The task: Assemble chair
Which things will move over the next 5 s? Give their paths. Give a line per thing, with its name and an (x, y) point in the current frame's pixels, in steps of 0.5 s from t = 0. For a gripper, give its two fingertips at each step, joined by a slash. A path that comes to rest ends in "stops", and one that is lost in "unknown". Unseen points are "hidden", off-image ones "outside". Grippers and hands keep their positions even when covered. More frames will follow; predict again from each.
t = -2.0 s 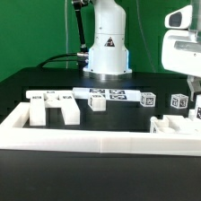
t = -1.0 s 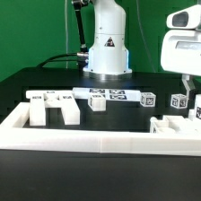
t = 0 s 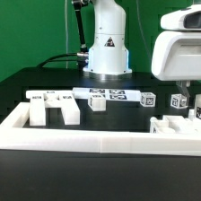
gripper: (192, 104)/outside (198, 105)/outside (199, 104)/outside (198, 104)/outside (199, 104)/outside (195, 101)/outside (189, 102)/outside (189, 104)/outside (192, 105)/outside (199, 105)/outside (197, 105)/outside

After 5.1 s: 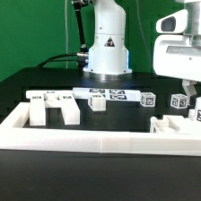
gripper: (197, 105)/outside (199, 104)/outside (195, 102)/outside (191, 101)/outside (191, 104)/outside (188, 107)/outside (195, 107)/outside (197, 107)/outside (199, 107)/outside outside (196, 105)/outside

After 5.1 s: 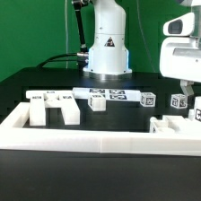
white tagged chair leg: (199, 114) (199, 114) (199, 114) (199, 114) (198, 115) (197, 115) (194, 115) stops
white chair seat: (180, 128) (180, 128) (180, 128) (179, 128) (177, 127) (175, 127) (174, 127) stops
gripper: (196, 105)/outside (192, 106)/outside (190, 107)/outside (190, 108)/outside (196, 108)/outside (188, 106)/outside (180, 103)/outside (170, 82)/outside (169, 84)/outside (130, 76)/(163, 75) (119, 78)/(152, 77)

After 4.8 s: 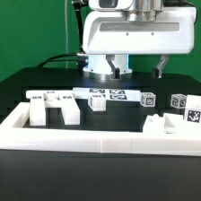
white tagged chair leg: (97, 102) (97, 102) (97, 102) (97, 102) (97, 102) (97, 102) (97, 102) (97, 102) (97, 102) (98, 101) (102, 100)
gripper: (119, 77)/(152, 77) (106, 84)/(137, 83) (91, 89)/(120, 89) (88, 91)/(117, 91) (89, 91)/(117, 91) (82, 96)/(110, 94) (81, 99)/(109, 98) (83, 101)/(110, 101) (86, 104)/(113, 103) (89, 103)/(107, 103) (95, 102)/(108, 102)

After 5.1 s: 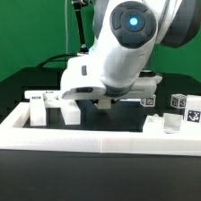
white tagged chair leg: (102, 100) (115, 88) (119, 87) (129, 83) (131, 87) (142, 88) (153, 90) (154, 91) (158, 91) (160, 94) (160, 95)
gripper: (97, 101)/(109, 101) (108, 88)/(121, 88) (111, 90)/(125, 89) (122, 79)/(137, 79) (128, 76)/(142, 77) (134, 73)/(149, 75) (146, 76)/(161, 77) (148, 78)/(164, 79) (154, 79)/(170, 80) (153, 80)/(169, 82) (155, 81)/(171, 82)

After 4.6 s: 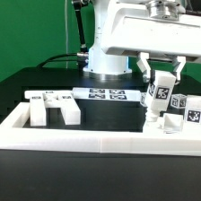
white tagged chair leg: (160, 95) (160, 94) (160, 94) (158, 93) (161, 93) (161, 96) (161, 99) (162, 102) (162, 104) (161, 107) (160, 109)
gripper: (154, 80)/(170, 82) (156, 80)/(172, 81) (164, 79)/(180, 80) (145, 81)/(161, 81) (153, 80)/(169, 80) (154, 84)/(170, 83) (150, 85)/(166, 85) (151, 87)/(167, 87) (155, 92)/(170, 92) (154, 95)/(169, 95) (152, 97)/(168, 97)

